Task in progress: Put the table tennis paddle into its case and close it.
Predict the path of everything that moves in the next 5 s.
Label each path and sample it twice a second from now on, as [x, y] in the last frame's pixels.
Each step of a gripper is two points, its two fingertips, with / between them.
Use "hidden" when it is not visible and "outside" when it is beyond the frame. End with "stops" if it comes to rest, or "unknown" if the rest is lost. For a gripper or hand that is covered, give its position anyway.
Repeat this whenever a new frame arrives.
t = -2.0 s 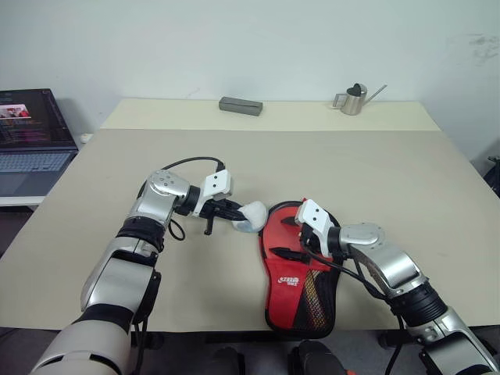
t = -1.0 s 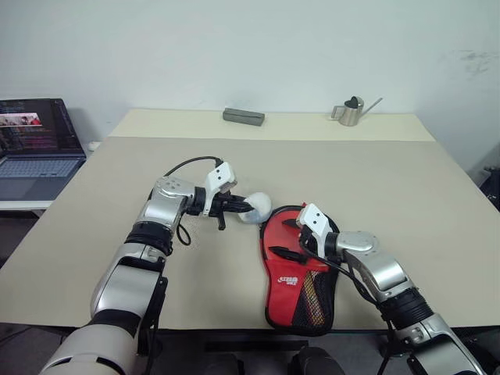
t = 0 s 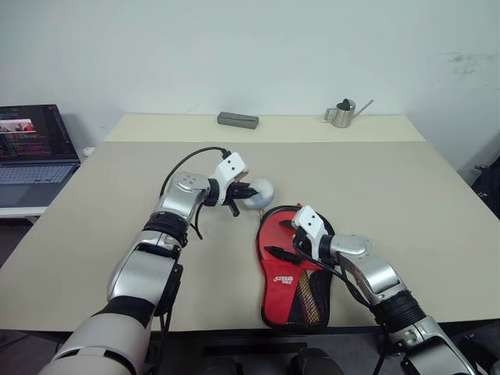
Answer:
red and black paddle case: [295, 267] [295, 268] [296, 269] [297, 270] [297, 270] [297, 270] [296, 270] [297, 270] [303, 271] [308, 271] [309, 271]
white and blue plush zipper charm: [259, 194] [264, 190] [274, 186] [285, 181] [296, 179] [306, 184] [308, 190] [311, 189] [315, 185] [319, 182] [320, 181]
left gripper: [254, 187]/[259, 193] [260, 183]/[265, 187] [272, 179]/[276, 184] [283, 176]/[287, 180] [296, 174]/[299, 179] [307, 179]/[312, 184] [314, 184]/[323, 195] [311, 186]/[325, 207] [292, 193]/[301, 217] [273, 200]/[277, 228] [300, 212]/[302, 243]
right gripper: [278, 223]/[263, 248] [277, 223]/[262, 248] [276, 224]/[262, 250] [275, 226]/[261, 252] [274, 227]/[260, 254] [273, 227]/[259, 255] [272, 227]/[258, 255] [280, 226]/[267, 254] [304, 222]/[294, 250] [328, 218]/[321, 247] [351, 214]/[341, 242]

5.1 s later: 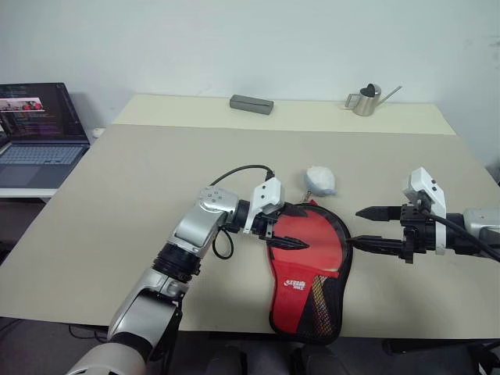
white and blue plush zipper charm: [320, 181] [320, 181] [319, 181] [318, 181] [320, 180] [322, 186] [350, 199] [375, 220] [381, 264] [385, 298] [388, 331]
left gripper: [308, 215]/[309, 246] [316, 226]/[319, 254] [315, 228]/[321, 256] [312, 227]/[319, 254] [311, 226]/[318, 254] [309, 227]/[316, 255] [308, 229]/[316, 256] [307, 230]/[316, 258] [307, 231]/[316, 259] [310, 232]/[319, 260] [314, 234]/[323, 262]
right gripper: [355, 213]/[345, 241] [354, 185]/[339, 206] [339, 157]/[319, 174] [327, 159]/[310, 176] [319, 167]/[311, 180] [320, 175]/[316, 185] [351, 190]/[345, 198] [378, 210]/[371, 218] [383, 253]/[376, 265] [386, 286]/[380, 302] [389, 319]/[385, 339]

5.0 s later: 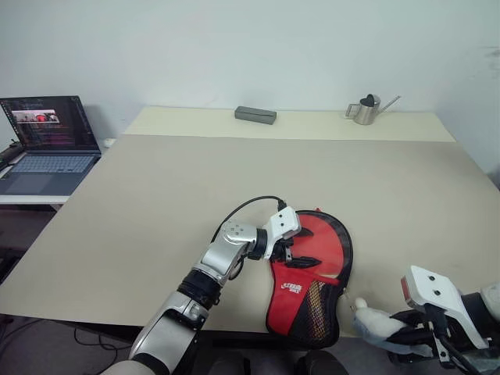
red and black paddle case: [309, 277] [310, 281] [309, 283] [309, 285] [309, 290] [309, 291] [310, 291] [311, 291] [312, 290] [307, 287] [309, 284]
white and blue plush zipper charm: [388, 331] [380, 339] [376, 342] [374, 349] [367, 360] [350, 371] [342, 373] [336, 371] [333, 369] [319, 366] [317, 361]
left gripper: [314, 234]/[323, 262] [322, 241]/[325, 270] [329, 247]/[324, 278] [330, 252]/[323, 283] [330, 255]/[323, 287] [330, 257]/[323, 290] [330, 258]/[324, 290] [331, 258]/[325, 290] [325, 255]/[320, 287] [287, 248]/[285, 279] [252, 275]/[248, 312]
right gripper: [389, 319]/[385, 339] [379, 326]/[376, 349] [374, 327]/[371, 350] [377, 337]/[373, 360] [378, 352]/[372, 372] [369, 373]/[366, 373] [362, 373]/[360, 373] [353, 367]/[354, 373] [337, 327]/[349, 360] [359, 266]/[358, 291] [359, 249]/[354, 268]

